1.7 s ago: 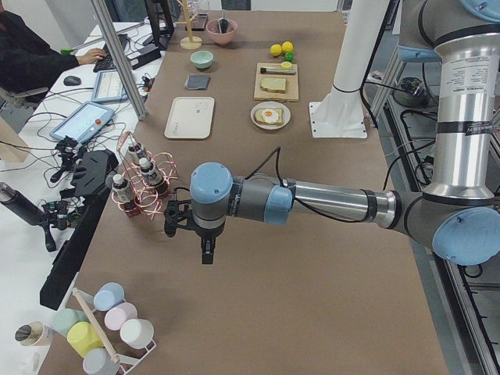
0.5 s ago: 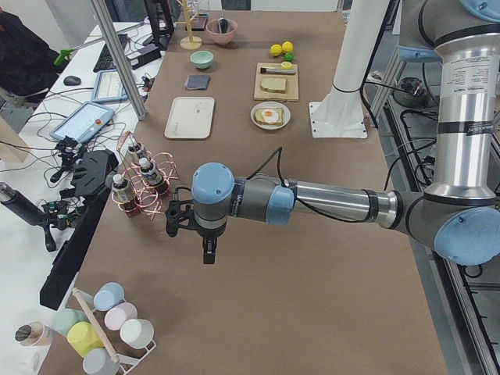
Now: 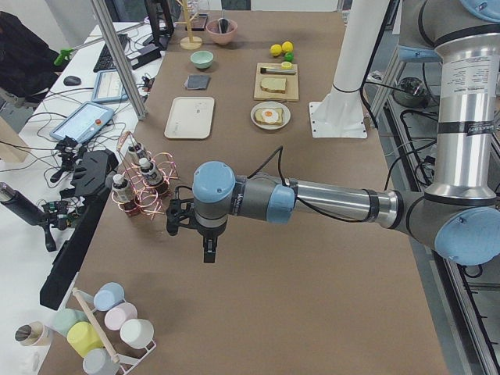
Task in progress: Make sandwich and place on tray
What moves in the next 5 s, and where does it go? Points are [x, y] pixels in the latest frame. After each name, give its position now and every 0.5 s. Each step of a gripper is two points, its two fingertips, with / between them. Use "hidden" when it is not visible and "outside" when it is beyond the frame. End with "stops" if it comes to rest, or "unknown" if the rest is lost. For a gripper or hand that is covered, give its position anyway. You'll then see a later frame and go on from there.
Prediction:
robot's left gripper: [209, 257]/[211, 228] [209, 257]/[211, 228] [211, 259]/[213, 229] [213, 260]/[214, 231] [214, 262]/[215, 232] [214, 262]/[215, 232] [213, 260]/[214, 231] [205, 242]/[209, 215] [196, 205]/[203, 181] [201, 197]/[207, 173] [207, 183]/[212, 160]
robot's right gripper: outside outside outside outside outside outside outside outside [241, 4]/outside [235, 19]/[236, 16] [237, 41]/[237, 39]

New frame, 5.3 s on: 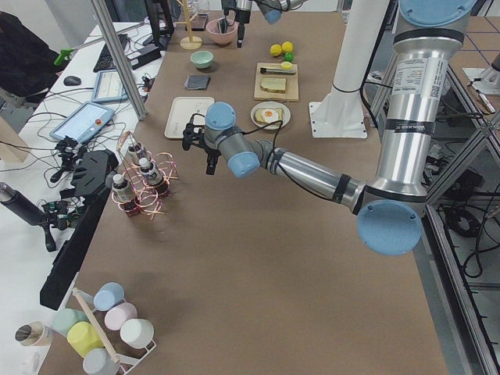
plain bread slice: [273, 84] [273, 84] [273, 84] [273, 84] [273, 84] [273, 84] [273, 84] [273, 85] [273, 85] [271, 92] [270, 98]
robot's left gripper: [210, 170]/[214, 149] [214, 156]/[218, 136] [213, 154]/[217, 135] [212, 155]/[216, 136] [211, 155]/[215, 136] [210, 155]/[214, 136] [210, 155]/[214, 136] [210, 156]/[214, 137] [210, 157]/[213, 137] stops
robot's right gripper: [240, 48]/[239, 46] [246, 57]/[246, 55] [259, 71]/[259, 68] [269, 74]/[269, 70] [272, 77]/[272, 73] [274, 80]/[274, 75] [276, 82]/[275, 77] [275, 81]/[275, 80] [274, 79]/[274, 79] [270, 76]/[270, 76] [270, 88]/[270, 88]

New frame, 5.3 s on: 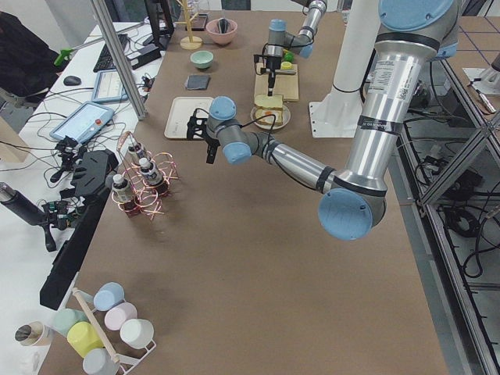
plain bread slice: [269, 102] [269, 107] [269, 110] [269, 111] [269, 112] hidden hidden hidden [269, 112] stops
robot's left gripper: [209, 161]/[213, 142] [209, 162]/[213, 142] [209, 161]/[213, 142] [209, 161]/[213, 142] [209, 157]/[212, 138] [221, 141]/[222, 122] [235, 133]/[236, 118] [251, 132]/[251, 121] [262, 132]/[262, 124] [266, 133]/[266, 126] [270, 134]/[270, 127]
robot's right gripper: [270, 97]/[270, 96] [270, 103]/[270, 103] [270, 105]/[270, 105] [270, 106]/[270, 104] [263, 94]/[264, 91] [245, 71]/[247, 69] [232, 53]/[235, 51] [230, 47]/[233, 45] stops

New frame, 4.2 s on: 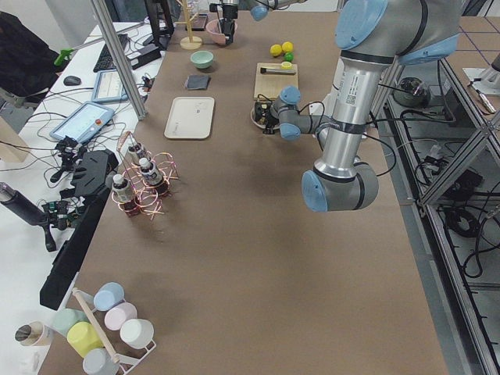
plain bread slice: [269, 112] [269, 112] [269, 112] [268, 111] [263, 107] [257, 104] [233, 102] [208, 101] [195, 102] [192, 106] [188, 110]
round white plate: [270, 116] [270, 116] [270, 116] [269, 115] [264, 112] [258, 109] [234, 107] [210, 105] [198, 107] [194, 111] [191, 115]
bread slice with fried egg: [270, 116] [270, 116] [270, 116] [268, 116] [263, 112] [257, 109] [233, 107] [209, 106] [196, 108] [192, 112] [189, 116]
robot's left gripper: [264, 132]/[264, 125] [267, 133]/[266, 126] [271, 134]/[271, 127] [272, 130]/[272, 129] [272, 124]/[272, 124] [261, 122]/[261, 122] [242, 113]/[242, 113] [220, 114]/[220, 114] [204, 120]/[204, 119] [200, 124]/[199, 124] [202, 124]/[201, 124]

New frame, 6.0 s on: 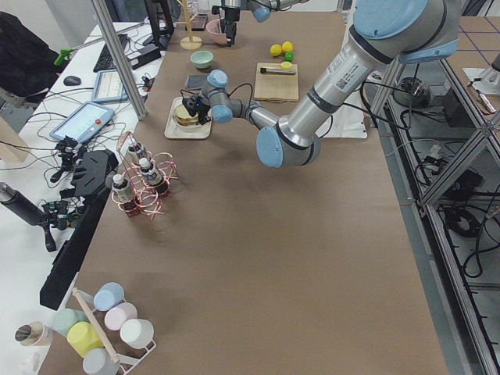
robot's left gripper: [197, 125]/[192, 116] [206, 120]/[196, 105] [214, 112]/[206, 96] [206, 131]/[203, 115] [188, 172]/[192, 154] [186, 226]/[192, 201] [203, 259]/[207, 230] [206, 265]/[209, 236] stops
robot's right gripper: [230, 47]/[233, 45] [230, 45]/[233, 43] [229, 41]/[233, 38] [234, 28]/[235, 23] [240, 6]/outside [247, 3]/outside [249, 6]/outside [247, 6]/outside [244, 5]/outside stops

